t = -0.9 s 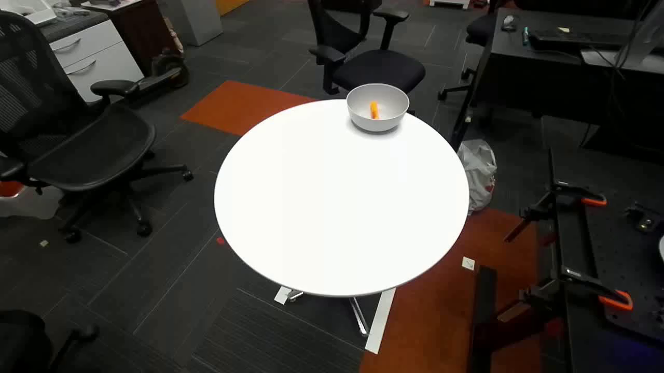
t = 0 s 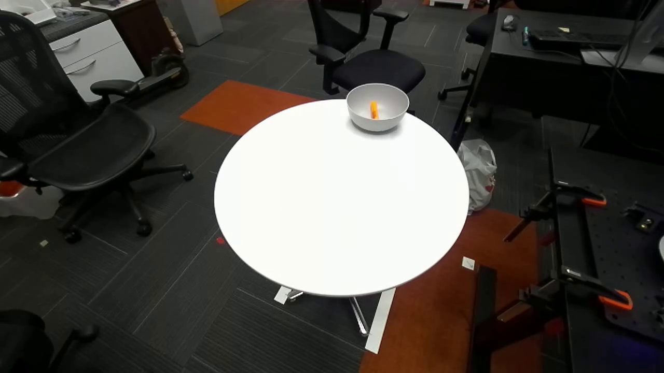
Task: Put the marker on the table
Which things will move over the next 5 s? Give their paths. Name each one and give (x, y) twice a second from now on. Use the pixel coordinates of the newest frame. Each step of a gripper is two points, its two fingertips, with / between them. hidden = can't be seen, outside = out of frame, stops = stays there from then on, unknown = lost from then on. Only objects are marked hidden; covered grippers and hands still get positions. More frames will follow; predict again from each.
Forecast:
orange marker: (375, 113) (375, 113) (375, 113) (375, 113) (375, 113) (375, 113) (375, 113) (376, 113) (378, 113) (374, 100) (361, 70)
gripper: outside (432, 0)/outside (414, 41)/(377, 36) (404, 68)/(369, 65) (403, 88)/(369, 87) (403, 98)/(371, 98) (398, 106)/(367, 108) (392, 110)/(369, 112) (383, 111)/(376, 112) (378, 100)/(372, 100) (364, 57)/(357, 57)

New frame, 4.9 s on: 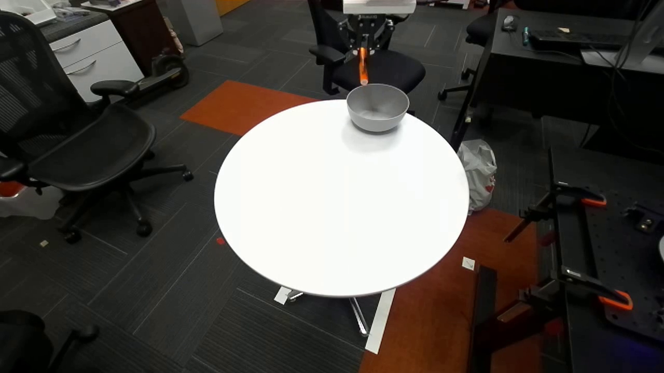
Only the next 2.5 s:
orange marker: (363, 66) (349, 92) (335, 117) (340, 141) (336, 151) (331, 156)
gripper: (366, 62)/(359, 62) (349, 60)/(341, 61) (335, 109)/(327, 110) (340, 136)/(333, 139) (336, 136)/(327, 138) (342, 129)/(316, 137)

